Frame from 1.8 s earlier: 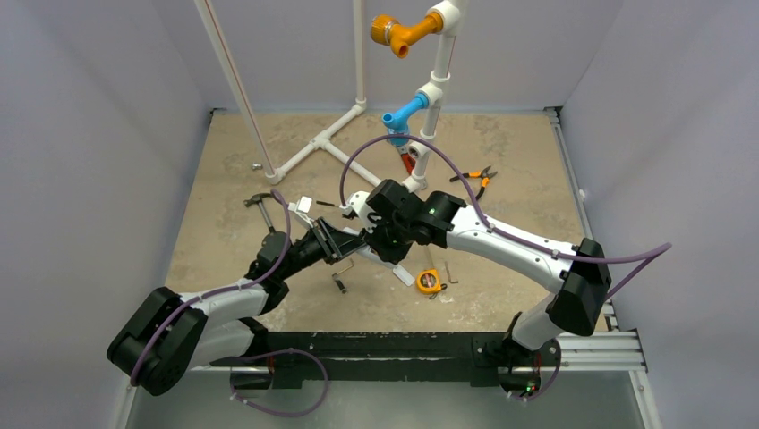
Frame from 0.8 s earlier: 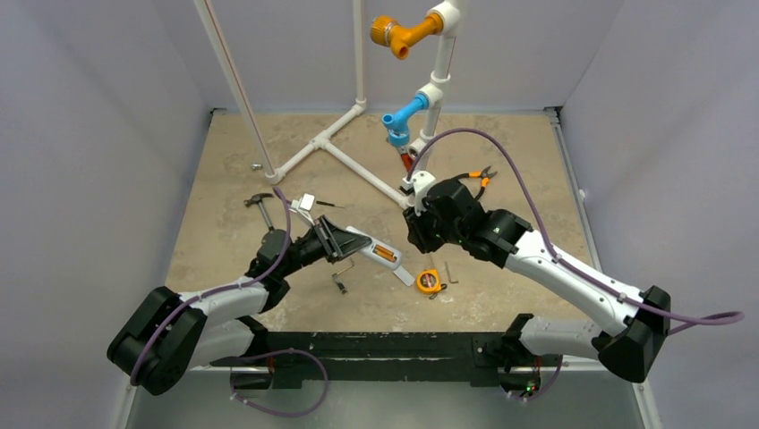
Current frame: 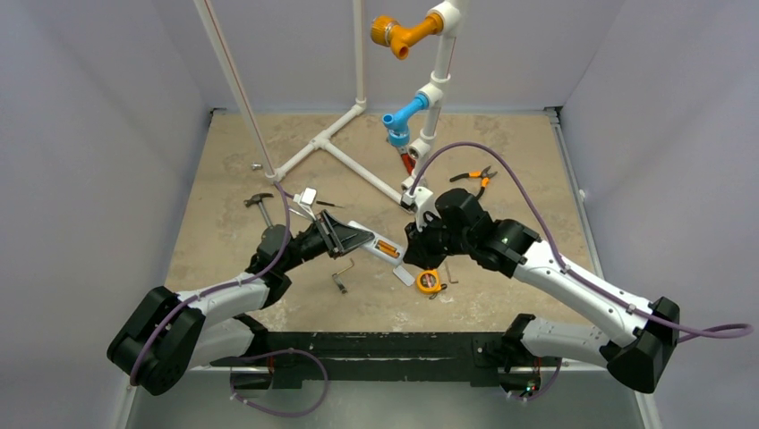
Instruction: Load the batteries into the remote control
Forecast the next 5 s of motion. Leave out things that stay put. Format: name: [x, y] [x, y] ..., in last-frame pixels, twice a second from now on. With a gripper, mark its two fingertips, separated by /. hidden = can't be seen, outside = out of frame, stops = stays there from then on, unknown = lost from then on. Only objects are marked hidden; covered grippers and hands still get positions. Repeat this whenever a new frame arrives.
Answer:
robot's right gripper: [404, 259]/[406, 256] [399, 260]/[401, 258] [399, 259]/[401, 257] [395, 254]/[397, 252] [394, 254]/[396, 252] [393, 254]/[395, 252] stops

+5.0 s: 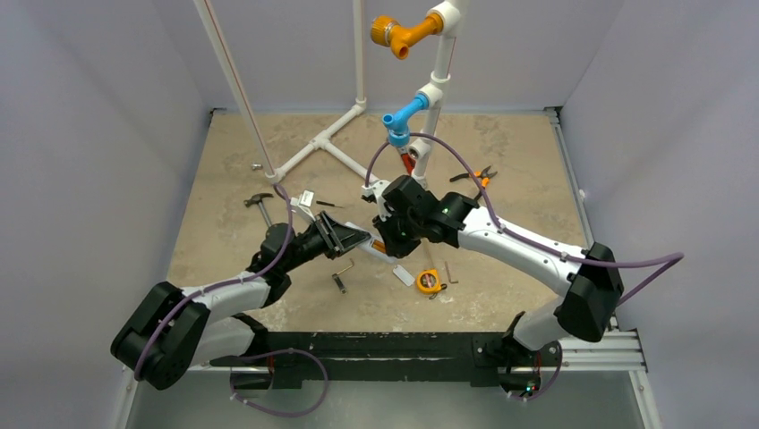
robot's right gripper: [388, 252]/[390, 250] [385, 247]/[388, 244] [392, 248]/[402, 238] [391, 236]/[412, 223] [392, 244]/[401, 232] [391, 244]/[398, 237] [387, 241]/[393, 235] [386, 242]/[390, 238] [384, 243]/[388, 240] [383, 246]/[386, 242] [381, 244]/[391, 236]

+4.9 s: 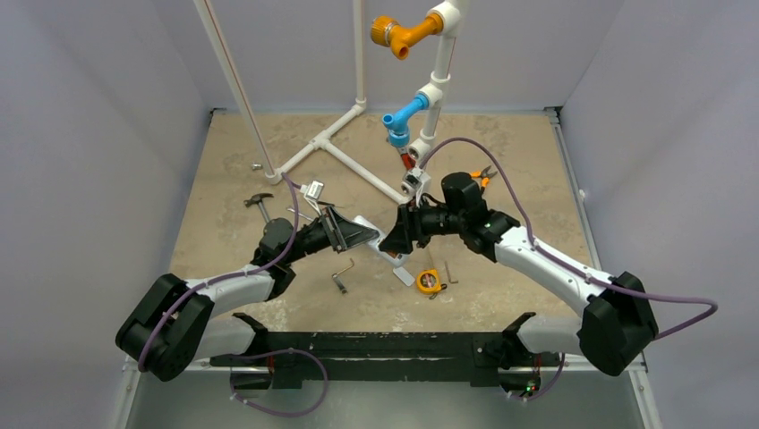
white remote control: [379, 241] [375, 241] [367, 243] [355, 247] stops
orange battery: [390, 248] [385, 248] [377, 249] [366, 252] stops
orange battery: [388, 251] [383, 251] [375, 253] [364, 256] stops
yellow tape measure: [429, 281] [429, 281] [429, 281] [429, 281] [429, 281] [429, 281] [429, 281] [435, 280] [443, 278] [447, 276] [452, 274]
robot's left gripper: [377, 232]/[378, 231] [373, 231]/[374, 231] [359, 235]/[362, 235] [345, 237]/[348, 236] stops
robot's right gripper: [380, 246]/[390, 238] [404, 223]/[422, 218] [407, 255]/[420, 251] [398, 265]/[406, 262] [409, 269]/[414, 266] [405, 277]/[410, 274] [428, 269]/[432, 267] [407, 278]/[410, 277] [439, 273]/[442, 273] [420, 274]/[422, 273] [408, 276]/[410, 275]

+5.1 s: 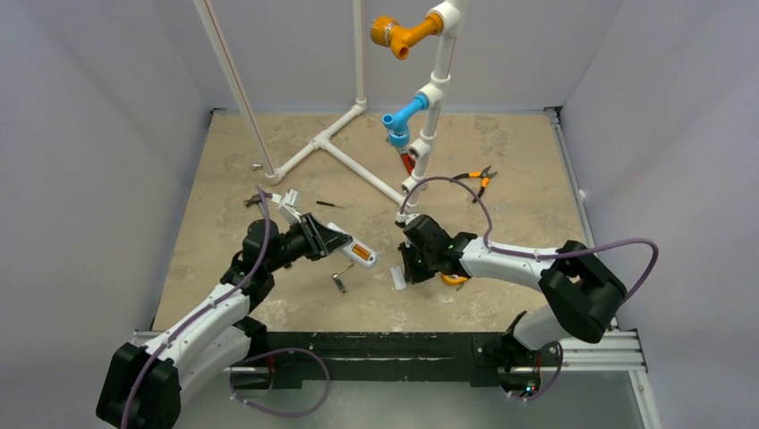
white battery cover: [398, 277] [393, 277] [388, 276] [388, 276] [391, 278] [394, 280] [397, 283] [399, 288] [397, 294] stops
robot's right gripper: [406, 279]/[407, 278] [398, 284]/[400, 283] [391, 283]/[393, 282] [386, 278]/[388, 278] [374, 270]/[375, 270] [384, 266]/[385, 265] [399, 270]/[401, 270] [407, 279]/[409, 279] [405, 288]/[406, 287] [410, 288]/[416, 285] [398, 301]/[418, 285]

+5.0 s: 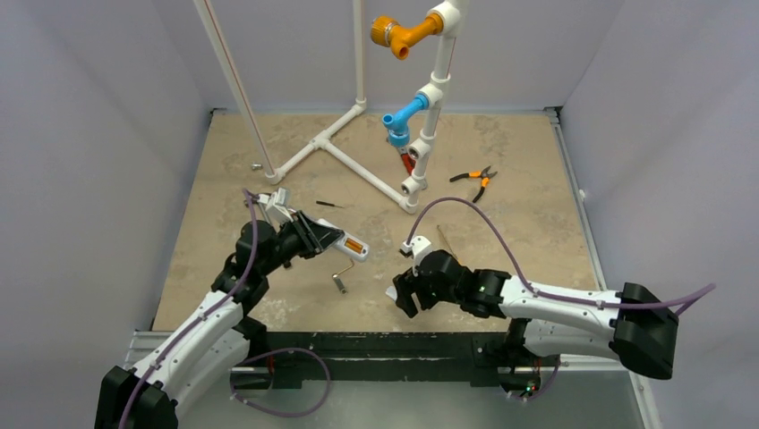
white remote control: [344, 239] [344, 239] [344, 238] [345, 237] [346, 236] [347, 236] [352, 239] [364, 249] [369, 253] stops
orange battery: [355, 244] [355, 244] [356, 243] [357, 240] [358, 240] [358, 239] [363, 244] [375, 254] [378, 256] hidden hidden
orange battery: [352, 248] [352, 247] [354, 246] [355, 244] [355, 244] [356, 243] [360, 247] [373, 257] [376, 260] hidden hidden
white battery cover: [397, 295] hidden hidden hidden hidden hidden [393, 259] [387, 261] [382, 261] stops
robot's left gripper: [338, 232]/[342, 231] [338, 232]/[342, 230] [339, 231]/[343, 229] [340, 230]/[343, 228] [340, 229]/[343, 228] [341, 228]/[345, 227] [346, 232]/[349, 231] [361, 241]/[363, 240] [366, 244]/[369, 242] stops
robot's right gripper: [397, 302]/[417, 286] [396, 308]/[413, 292] [398, 308]/[412, 293] [398, 307]/[407, 296] [400, 304]/[406, 297] [407, 291]/[413, 285] [401, 269]/[407, 263] [397, 266]/[402, 258] [391, 268]/[397, 261] stops

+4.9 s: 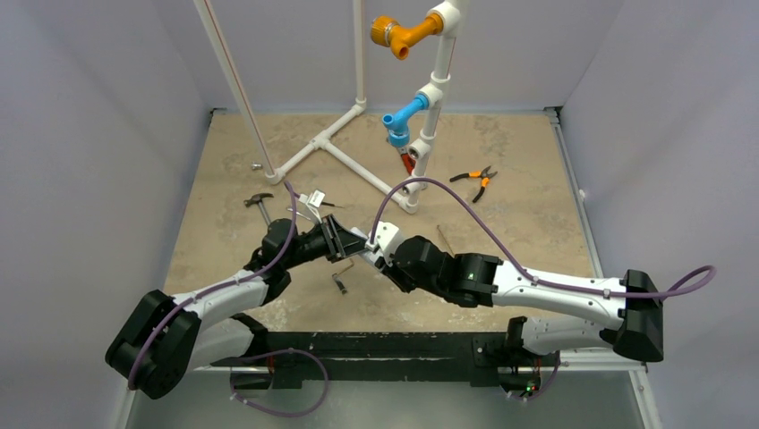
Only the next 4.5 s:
robot's right gripper: [388, 270]/[393, 263] [389, 271]/[394, 263] [389, 270]/[394, 263] [390, 268]/[395, 261] [388, 269]/[393, 262] [388, 268]/[393, 261] [387, 267]/[393, 260] [386, 267]/[393, 257] [379, 267]/[391, 250] [383, 246]/[402, 230]

